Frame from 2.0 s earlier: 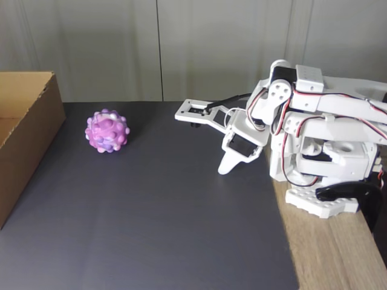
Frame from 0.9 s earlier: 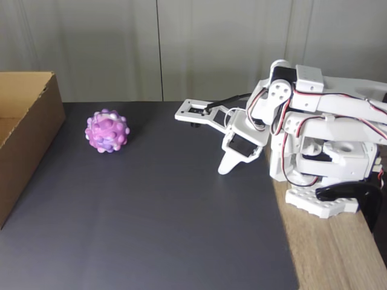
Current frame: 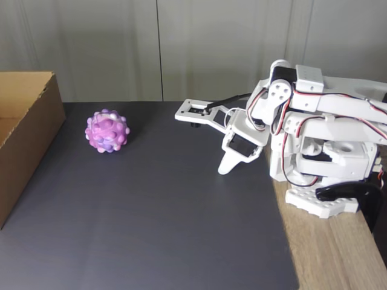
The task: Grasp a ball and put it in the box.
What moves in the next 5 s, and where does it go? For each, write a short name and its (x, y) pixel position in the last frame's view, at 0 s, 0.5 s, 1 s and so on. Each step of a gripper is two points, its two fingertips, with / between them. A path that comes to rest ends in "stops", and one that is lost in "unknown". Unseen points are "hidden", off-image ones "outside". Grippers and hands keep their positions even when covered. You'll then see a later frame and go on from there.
gripper: (150, 91)/(151, 92) (150, 91)/(151, 92) (150, 91)/(151, 92) (153, 85)/(153, 85) (146, 49)/(146, 50) (94, 10)/(94, 10) outside outside/(56, 9) (54, 5)/(65, 41) (58, 21)/(71, 61) (59, 39)/(72, 75)

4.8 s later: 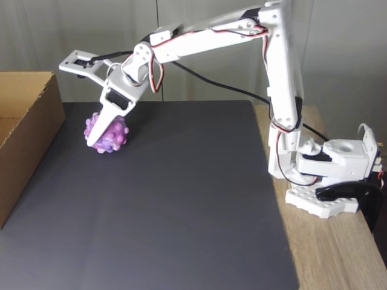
pink and purple bumpy ball: (106, 131) (106, 131) (105, 116) (81, 73) (30, 31) hidden hidden hidden (1, 134) hidden hidden
gripper: (56, 34)/(70, 73) (57, 41)/(64, 64) (56, 38)/(62, 56) outside outside outside outside outside outside outside outside

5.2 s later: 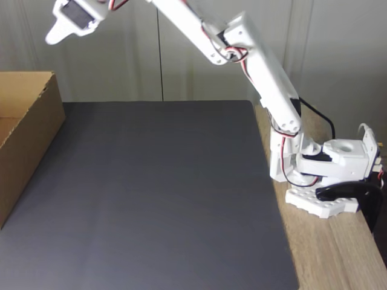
gripper: outside outside outside outside outside outside (146, 30)/(146, 31) (143, 75)/(143, 75) (144, 99)/(144, 99) (145, 105)/(145, 106) (145, 105)/(145, 106)

